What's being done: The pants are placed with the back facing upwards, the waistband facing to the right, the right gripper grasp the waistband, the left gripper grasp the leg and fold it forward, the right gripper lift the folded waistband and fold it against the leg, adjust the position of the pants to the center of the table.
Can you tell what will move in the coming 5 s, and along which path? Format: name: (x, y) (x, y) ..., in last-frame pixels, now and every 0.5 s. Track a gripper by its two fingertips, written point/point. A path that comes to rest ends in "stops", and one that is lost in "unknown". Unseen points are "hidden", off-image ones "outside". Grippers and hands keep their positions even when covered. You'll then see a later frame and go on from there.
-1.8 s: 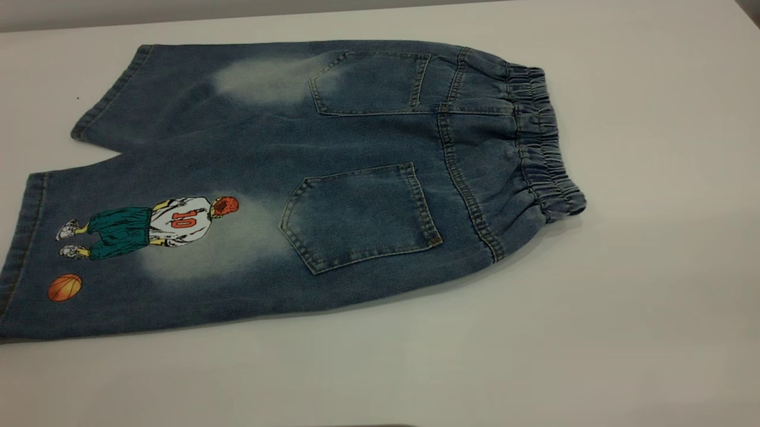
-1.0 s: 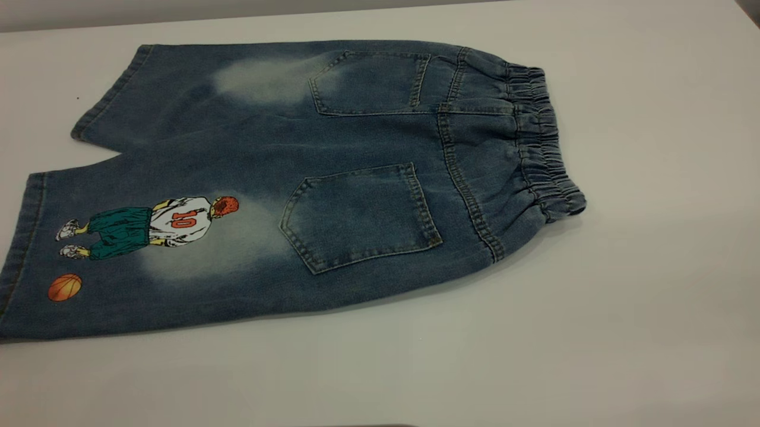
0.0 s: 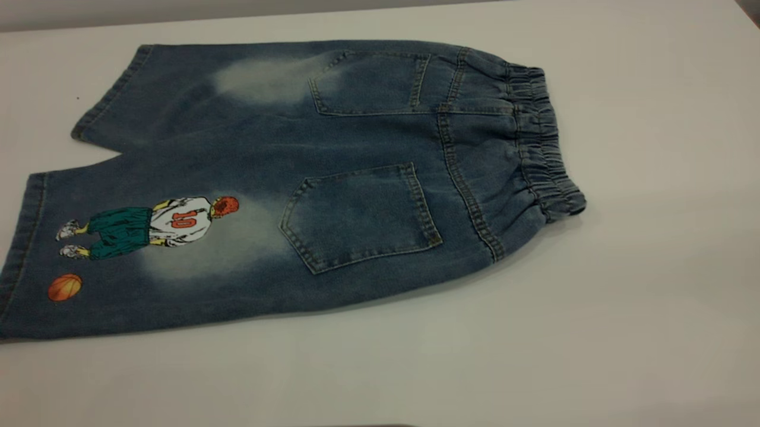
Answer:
robot's left gripper: outside outside outside outside outside outside outside outside outside outside/(0, 204) outside
robot's right gripper: outside outside outside (588, 58)/(638, 106) (545, 150)/(588, 192) (534, 184)/(573, 227) (527, 187)/(564, 228) (523, 194)/(546, 222) (531, 218)/(533, 221) stops

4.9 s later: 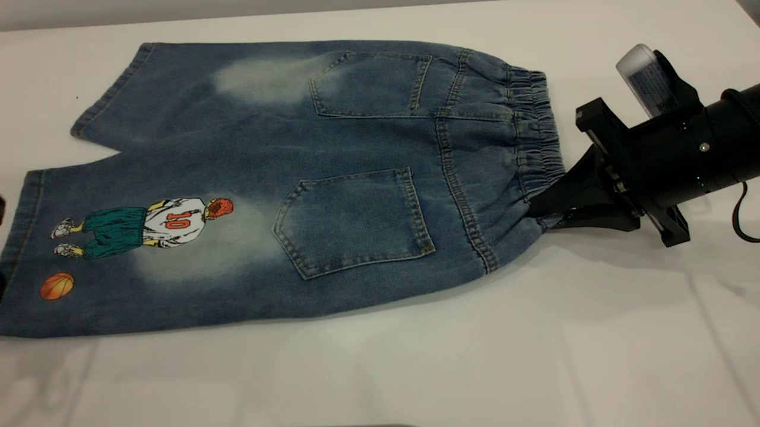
blue denim pants: (281, 183) (280, 183) (277, 181) (278, 176) (296, 157) (315, 128) (332, 111) (360, 101) (375, 91) stops
robot's left gripper: outside outside outside/(19, 335) outside/(3, 330) outside outside (35, 70)/(38, 70) (133, 46)/(136, 46) (176, 20)/(178, 20) (192, 32)/(201, 32) outside
robot's right gripper: (527, 217)/(530, 220) (525, 215)/(527, 218) (524, 215)/(526, 218) (522, 201)/(524, 204) (591, 183)/(593, 186) (624, 133)/(626, 137) (619, 100)/(621, 103) (607, 67)/(609, 69) (602, 26)/(604, 28) (596, 9)/(611, 27) (593, 1)/(618, 39)

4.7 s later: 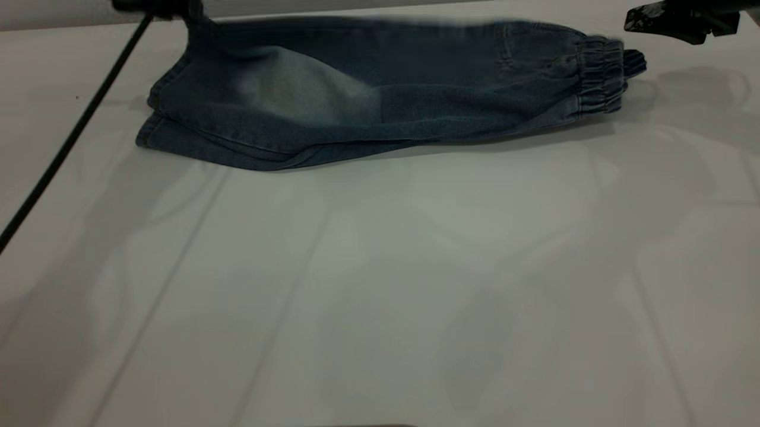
blue denim pants: (374, 89) (374, 92) (374, 94) (374, 94) (374, 93) (372, 86) (380, 81) (389, 76) (392, 76) (386, 77) (368, 72)
robot's left gripper: (187, 5)/(209, 7) outside/(157, 1) (138, 3)/(177, 17) outside/(208, 12) outside/(227, 12) (312, 13)/(349, 24) (370, 69)/(406, 75) (382, 102)/(417, 108) (364, 49)/(399, 61) (259, 32)/(294, 43) (248, 88)/(281, 94)
robot's right gripper: outside/(617, 19) (599, 16)/(622, 56) (626, 54)/(650, 95) (580, 85)/(609, 124) (571, 68)/(585, 98) (568, 54)/(570, 59) outside/(579, 3) outside outside outside outside

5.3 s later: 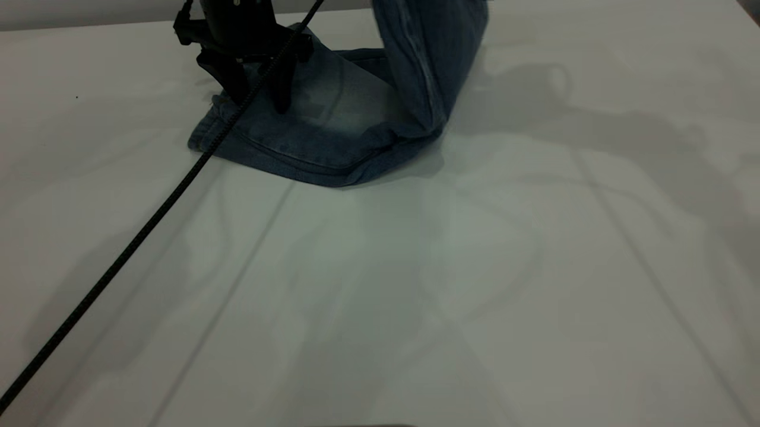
blue denim pants: (359, 71) (352, 75) (352, 88) (346, 96) (341, 100) (340, 101) (340, 101) (336, 103) (365, 113) (379, 118) (380, 119)
robot's left gripper: (253, 100)/(285, 107) (240, 38)/(273, 47) outside outside outside outside (330, 19)/(356, 34) (331, 97)/(350, 116) (353, 111)/(382, 123) (378, 114)/(412, 122) (365, 27)/(401, 37)
robot's right gripper: outside outside (358, 0)/(363, 4) (324, 27)/(336, 37) outside (424, 15)/(456, 45) (527, 19)/(571, 31) (535, 15)/(580, 25) (542, 19)/(586, 29) (554, 19)/(599, 29) (566, 13)/(612, 20)

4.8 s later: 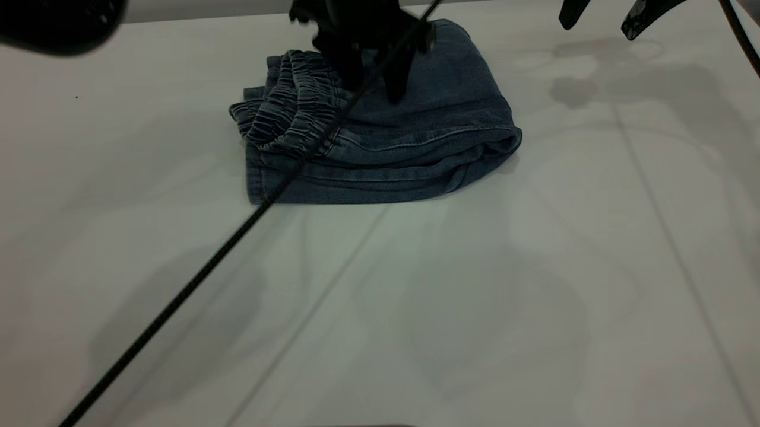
robot's left gripper: (371, 81)/(405, 90) outside outside outside outside outside outside outside outside outside outside
robot's right gripper: (555, 22)/(600, 32) outside outside outside stops

